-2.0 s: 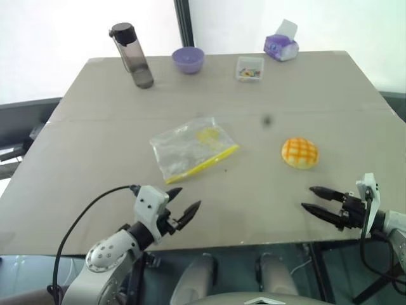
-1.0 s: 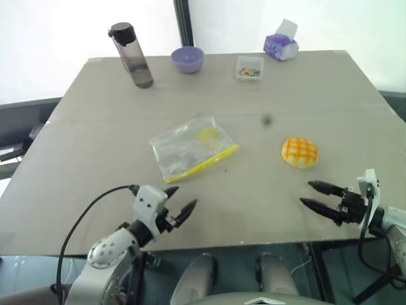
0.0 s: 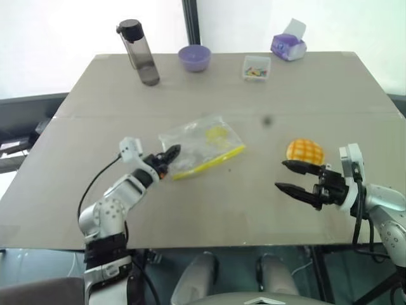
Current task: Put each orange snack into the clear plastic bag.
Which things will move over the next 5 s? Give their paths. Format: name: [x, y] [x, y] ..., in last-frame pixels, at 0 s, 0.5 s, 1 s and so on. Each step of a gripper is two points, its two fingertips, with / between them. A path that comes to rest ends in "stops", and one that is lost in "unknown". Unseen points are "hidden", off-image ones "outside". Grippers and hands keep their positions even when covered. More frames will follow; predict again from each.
clear plastic bag with yellow zipper: [200, 146] [213, 142] [228, 145] [231, 149] [227, 137] [222, 125] [219, 121] [216, 123] [216, 123] [218, 123] [221, 122]
round orange bun with grid pattern: [305, 154] [305, 154] [303, 153] [299, 152] [297, 151] [295, 150] stops
left gripper: [178, 147]/[180, 145] [186, 147]/[188, 145] [199, 148]/[200, 148] [204, 151]/[206, 152] [205, 140]/[211, 149] [206, 130]/[217, 146] [204, 128]/[214, 147] [198, 125]/[207, 144] [204, 132]/[207, 140] [207, 135]/[209, 138] [209, 135]/[210, 138]
right gripper: [282, 162]/[275, 184] [275, 158]/[267, 180] [265, 152]/[260, 169] [259, 147]/[261, 154] [256, 134]/[255, 140] [253, 121]/[250, 126] [250, 116]/[247, 120] [247, 116]/[244, 119] [247, 117]/[244, 121] [248, 119]/[244, 123] [261, 109]/[247, 131]

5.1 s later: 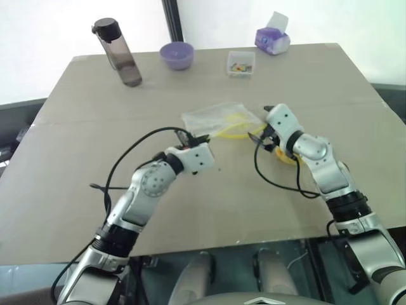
clear plastic bag with yellow zipper: [221, 122] [224, 121] [226, 122] [227, 124] [227, 124] [229, 123] [230, 123] [231, 123] [231, 124] [235, 125] [238, 124]
round orange bun with grid pattern: [294, 149] [294, 149] [294, 150] [295, 150] [294, 149] [293, 148] [290, 145] [274, 140] [262, 139] [261, 137] [260, 134]
left gripper: [209, 135]/[211, 138] [213, 134]/[214, 137] [214, 135]/[215, 138] [215, 136]/[216, 139] [216, 137]/[217, 139] [217, 137]/[218, 139] [218, 137]/[219, 139] [220, 137]/[221, 140] [222, 137]/[223, 139] [226, 137]/[227, 139] [229, 137]/[231, 140]
right gripper: [264, 107]/[247, 133] [246, 128]/[244, 132] [250, 124]/[244, 136] [257, 117]/[246, 140] [274, 127]/[262, 146] [285, 141]/[277, 152] [290, 151]/[285, 155] [272, 146]/[269, 146] [259, 144]/[256, 142] [260, 142]/[256, 139] [259, 141]/[256, 135]

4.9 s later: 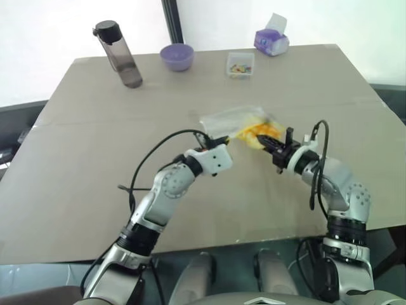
clear plastic bag with yellow zipper: [239, 125] [235, 119] [233, 126] [230, 125] [228, 125] [228, 128] [228, 130] [228, 131] [223, 131] [213, 129] [226, 129]
round orange bun with grid pattern: [261, 135] [259, 131] [256, 132] [256, 135] [253, 136] [249, 142] [246, 143] [244, 144] [243, 140] [243, 134] [256, 134]
left gripper: [228, 137]/[230, 139] [233, 140]/[235, 144] [232, 132]/[233, 135] [225, 128]/[227, 130] [223, 126]/[225, 128] [222, 131]/[224, 133] [221, 135]/[223, 137] [221, 142]/[223, 144] [220, 146]/[222, 147] [226, 149]/[227, 151] [228, 150]/[230, 152]
right gripper: [260, 141]/[257, 136] [255, 142]/[253, 130] [254, 143]/[250, 121] [267, 148]/[260, 130] [278, 154]/[269, 140] [271, 148]/[258, 145] [269, 149]/[251, 161] [261, 149]/[244, 156] [254, 146]/[250, 149] [253, 141]/[250, 142] [266, 139]/[264, 141]

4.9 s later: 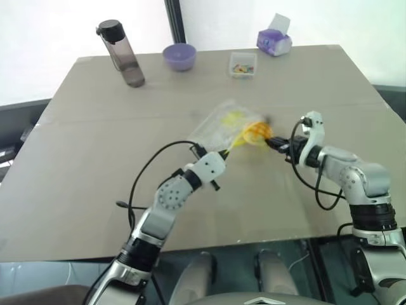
clear plastic bag with yellow zipper: [226, 129] [224, 128] [226, 127] [227, 128] [227, 136] [227, 138] [226, 131] [222, 134] [220, 134] [251, 119] [270, 123]
round orange bun with grid pattern: [258, 133] [252, 135] [249, 131] [242, 128] [239, 132] [237, 133] [236, 131] [233, 133] [232, 133] [262, 119] [272, 129]
left gripper: [227, 150]/[229, 152] [231, 150]/[233, 152] [233, 151]/[235, 153] [236, 152]/[238, 154] [241, 153]/[243, 156] [242, 151]/[244, 153] [234, 143]/[236, 145] [231, 147]/[233, 149] [231, 147]/[233, 150] [235, 122]/[237, 124] [244, 117]/[247, 119]
right gripper: [268, 139]/[265, 140] [261, 140]/[258, 142] [259, 136]/[256, 138] [253, 133]/[250, 136] [250, 134]/[247, 137] [255, 132]/[248, 140] [282, 131]/[266, 143] [265, 122]/[252, 132] [258, 124]/[254, 127] [284, 103]/[281, 105] [303, 113]/[301, 116]

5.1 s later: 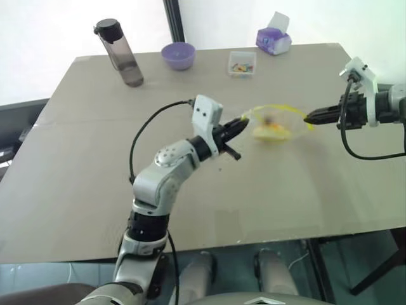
clear plastic bag with yellow zipper: [273, 125] [271, 130] [270, 132] [265, 134] [265, 135] [265, 133] [264, 132] [261, 133] [259, 134] stops
round orange bun with grid pattern: [272, 132] [274, 137] [272, 137] [267, 140] [268, 141] [268, 139] [266, 138] [265, 139] [263, 141] stops
left gripper: [246, 117]/[249, 119] [243, 128]/[246, 130] [240, 124]/[242, 126] [237, 123]/[240, 125] [235, 124]/[238, 127] [235, 121]/[238, 124] stops
right gripper: [306, 117]/[304, 120] [306, 107]/[301, 118] [256, 115]/[254, 130] [241, 115]/[241, 131] [232, 111]/[231, 127] [237, 117]/[238, 123] [237, 118]/[238, 121] [242, 115]/[241, 124] [246, 112]/[243, 127] [249, 109]/[245, 129] [247, 117]/[246, 122]

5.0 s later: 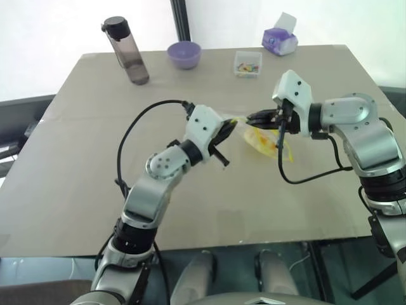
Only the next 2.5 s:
clear plastic bag with yellow zipper: [257, 134] [256, 133] [254, 130] [258, 114] [255, 123] [254, 149]
round orange bun with grid pattern: [261, 142] [262, 141] [265, 134] [271, 120] [269, 125] [266, 144]
left gripper: [235, 119]/[237, 121] [237, 122]/[240, 125] [228, 120]/[230, 123] [227, 105]/[230, 107] [230, 124]/[232, 127] [208, 155]/[224, 169]
right gripper: [247, 117]/[246, 122] [259, 121]/[258, 125] [283, 126]/[282, 130] [290, 89]/[289, 93] [294, 115]/[293, 118] [299, 153]/[292, 164]

